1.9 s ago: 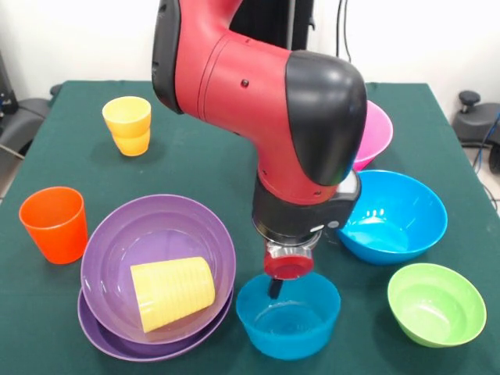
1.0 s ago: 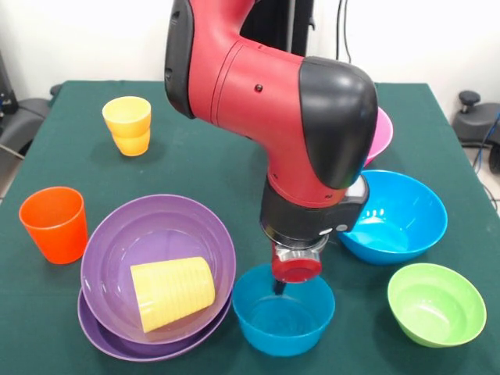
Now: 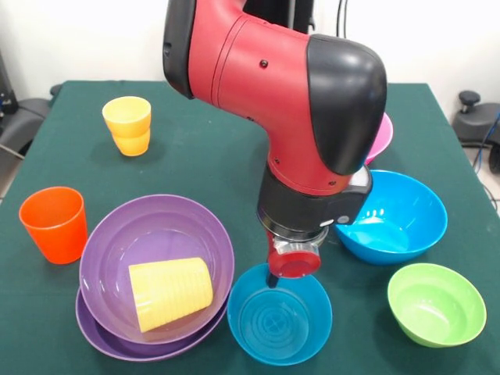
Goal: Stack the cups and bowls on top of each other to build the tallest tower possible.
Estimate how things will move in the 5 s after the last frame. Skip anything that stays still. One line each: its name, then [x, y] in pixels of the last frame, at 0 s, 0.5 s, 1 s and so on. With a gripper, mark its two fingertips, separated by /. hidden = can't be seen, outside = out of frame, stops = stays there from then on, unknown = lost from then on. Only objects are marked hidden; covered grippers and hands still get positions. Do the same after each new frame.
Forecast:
translucent blue bowl: [280, 314] [281, 313] [279, 304] [286, 293] [304, 289] [309, 278] [296, 264] [267, 248] [223, 230] [193, 218] [174, 213]
gripper: [266, 280]/[266, 280] [266, 280]/[266, 280] [261, 270]/[261, 270] [268, 256]/[268, 256] [283, 252]/[283, 252] [290, 237]/[290, 237] [279, 227]/[279, 227] [253, 212]/[253, 212] [212, 194]/[212, 194] [184, 179]/[184, 179] [170, 176]/[170, 176]

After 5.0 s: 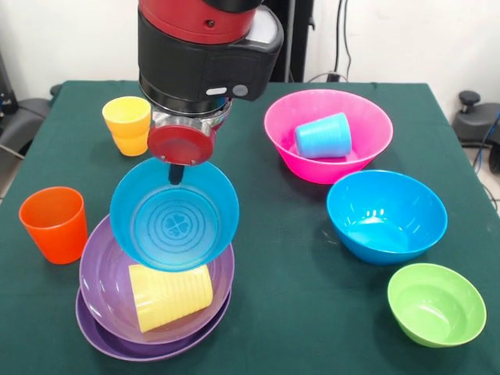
translucent blue bowl: [174, 213] [173, 217] [164, 227] [145, 228] [138, 222] [134, 216] [137, 221] [144, 229] [149, 235] stops
gripper: [170, 176]/[170, 176] [167, 180]/[167, 180] [160, 191]/[160, 191] [141, 191]/[141, 191] [134, 186]/[134, 186] [131, 179]/[131, 179] [133, 182]/[133, 182] [138, 195]/[138, 195] [145, 201]/[145, 201] [146, 199]/[146, 199] [142, 203]/[142, 203]

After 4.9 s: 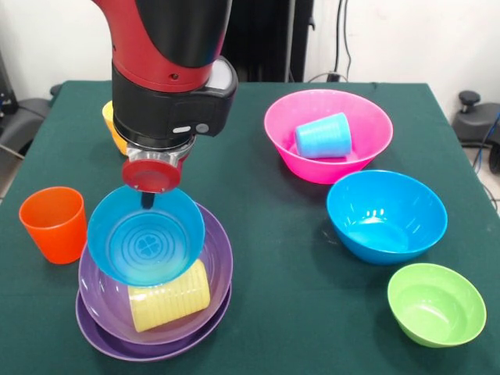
translucent blue bowl: [146, 234] [144, 237] [155, 239] [155, 244] [155, 246] [153, 250] [152, 255] stops
pale yellow ribbed cup: [166, 293] [166, 293] [170, 294] [169, 299] [168, 301] [168, 305] [167, 312] stops
purple plate: [155, 269] [155, 269] [157, 270] [156, 275] [156, 278] [155, 284] [154, 292] stops
gripper: [144, 201]/[144, 201] [141, 205]/[141, 205] [142, 218]/[144, 195] [143, 221]/[146, 194] [143, 221]/[146, 194] [149, 217]/[152, 190] [163, 189]/[165, 160] [165, 156]/[167, 126] [171, 148]/[172, 118] [198, 151]/[197, 120] [229, 153]/[225, 122]

